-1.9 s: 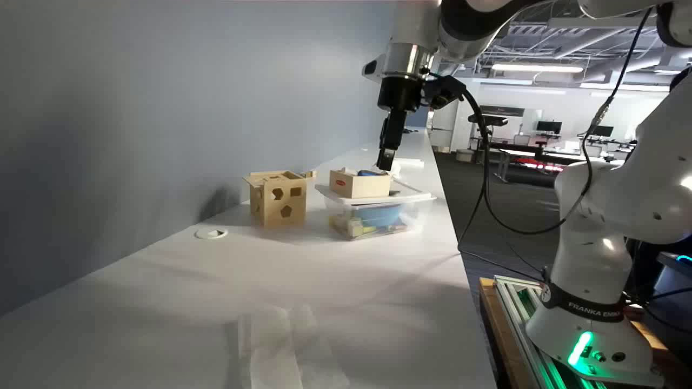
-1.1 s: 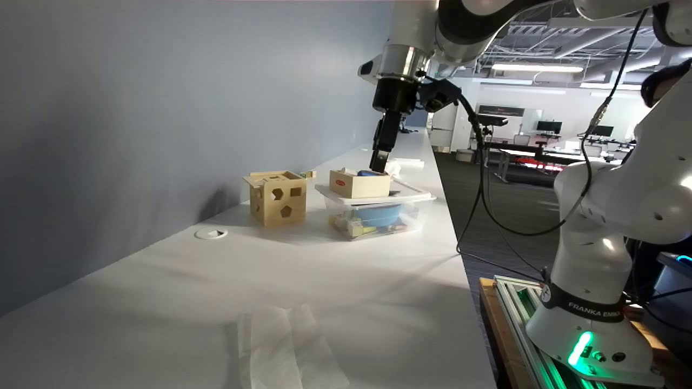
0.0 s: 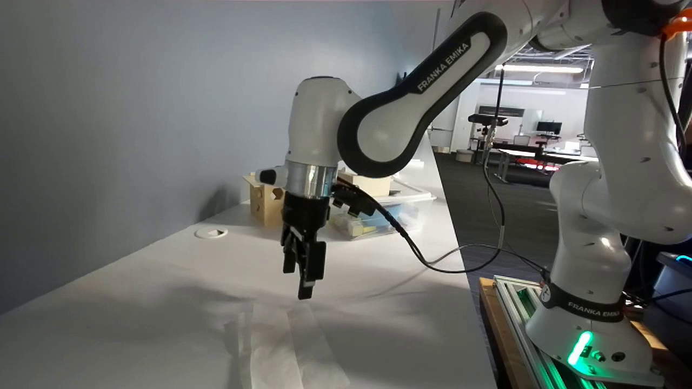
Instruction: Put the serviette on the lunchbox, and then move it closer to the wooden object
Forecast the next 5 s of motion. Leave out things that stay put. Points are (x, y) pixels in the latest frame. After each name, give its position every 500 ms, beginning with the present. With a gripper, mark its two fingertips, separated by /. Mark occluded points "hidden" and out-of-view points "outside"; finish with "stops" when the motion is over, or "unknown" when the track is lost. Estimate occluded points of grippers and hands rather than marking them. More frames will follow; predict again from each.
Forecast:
white paper serviette: (288, 350) (288, 350) (276, 341) (263, 331) (259, 305) (275, 237) (298, 205) (323, 192) (348, 179) (345, 167) (360, 163)
gripper: (290, 271)/(304, 295) (274, 294)/(286, 316) (273, 314)/(278, 323) (261, 303)/(262, 303) (261, 237)/(261, 238) (274, 174)/(274, 174) (320, 126)/(320, 126) (367, 124)/(367, 124) (365, 126)/(365, 126) (354, 121)/(353, 121) (383, 126)/(383, 126)

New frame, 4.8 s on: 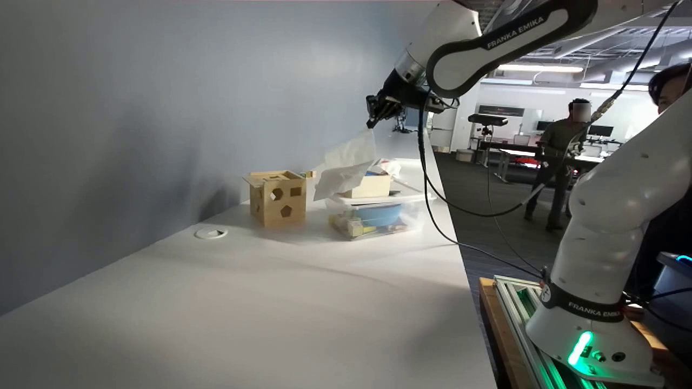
white paper serviette: (346, 164) (381, 161) (384, 168) (385, 175) stops
gripper: (369, 126)/(369, 126) (401, 131)/(400, 131) (412, 135)/(398, 139) (403, 129)/(378, 134) (392, 137)/(371, 146) (388, 143)/(367, 153) (384, 158)/(368, 175) (393, 153)/(382, 171) (386, 166)/(380, 186) (367, 190)/(370, 213) (363, 194)/(370, 216)

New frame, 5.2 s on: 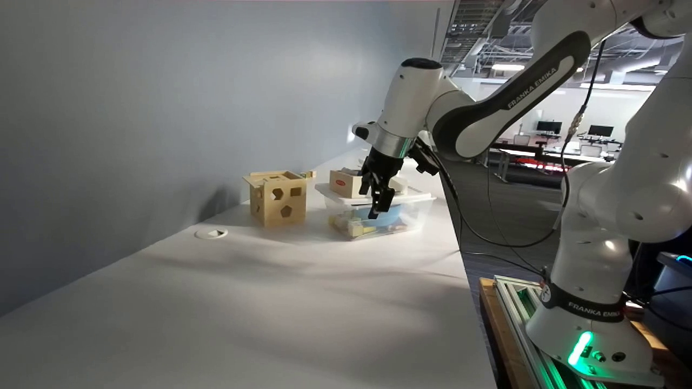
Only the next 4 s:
white paper serviette: (386, 179) (386, 179) (386, 179) (386, 180) (381, 183) (374, 187) hidden hidden hidden
clear plastic lunchbox: (375, 210) (375, 210) (375, 210) (375, 210) (370, 213) (345, 223) (298, 239) (255, 255) (249, 256)
small wooden box with red logo: (359, 183) (359, 183) (359, 183) (359, 183) (353, 186) (330, 193) (286, 206) (244, 218) (238, 218)
gripper: (362, 194)/(371, 217) (364, 196)/(376, 219) (365, 204)/(378, 226) (363, 209)/(372, 223) (356, 216)/(358, 219) (340, 226)/(343, 229) (306, 246)/(309, 250) (274, 262)/(280, 266) (254, 251)/(281, 274)

